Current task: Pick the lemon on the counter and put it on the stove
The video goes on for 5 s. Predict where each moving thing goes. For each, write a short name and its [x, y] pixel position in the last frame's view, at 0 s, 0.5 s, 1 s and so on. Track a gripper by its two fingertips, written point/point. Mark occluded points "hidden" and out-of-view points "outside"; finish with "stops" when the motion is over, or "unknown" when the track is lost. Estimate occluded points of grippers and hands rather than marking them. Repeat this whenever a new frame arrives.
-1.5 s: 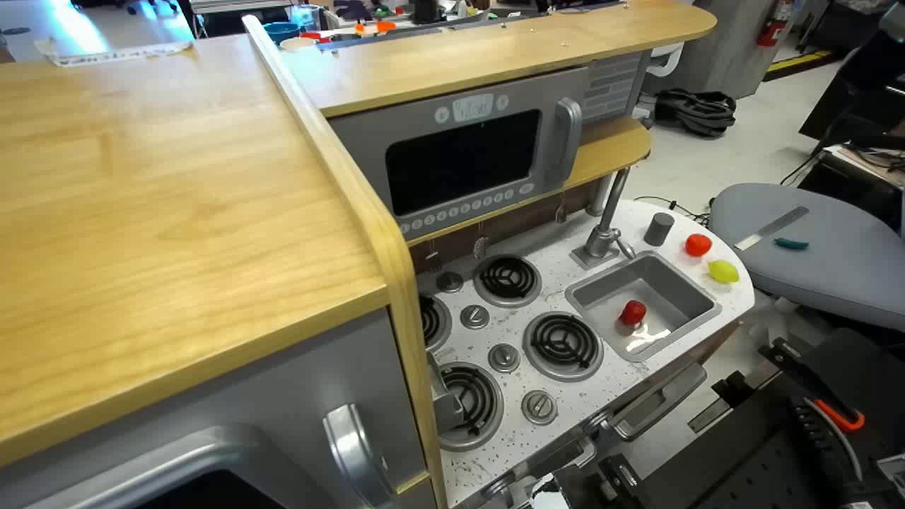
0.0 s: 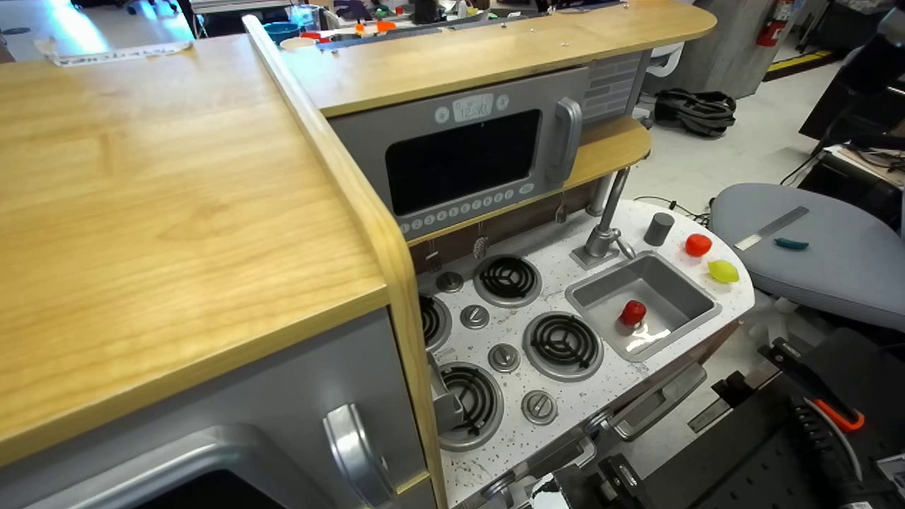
black robot gripper: [823, 116]/[877, 103] [786, 144]/[844, 126] [750, 172]/[811, 148] [728, 197]/[785, 172] [719, 220]/[767, 198] [733, 235]/[769, 212] [734, 254]/[764, 231] [722, 269]/[750, 246] [705, 282]/[733, 260] [707, 279]/[728, 262] [713, 274]/[734, 259]

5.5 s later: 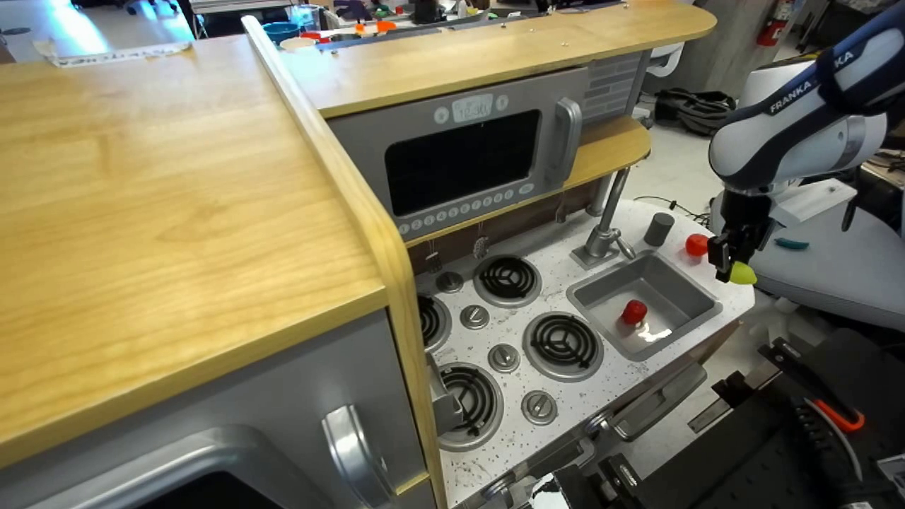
yellow lemon: [740, 273] [706, 285] [677, 297] [656, 307] [625, 305] [620, 309] [605, 311] [589, 319] [573, 328] [565, 331] [563, 331]
black robot gripper: [723, 280]/[744, 263] [690, 292]/[711, 275] [662, 303]/[682, 287] [645, 316]/[658, 298] [624, 322]/[625, 297] [622, 326]/[616, 301] [611, 329]/[598, 301] [606, 340]/[585, 306] [602, 352]/[573, 312] [610, 354]/[589, 308] [636, 340]/[633, 295]

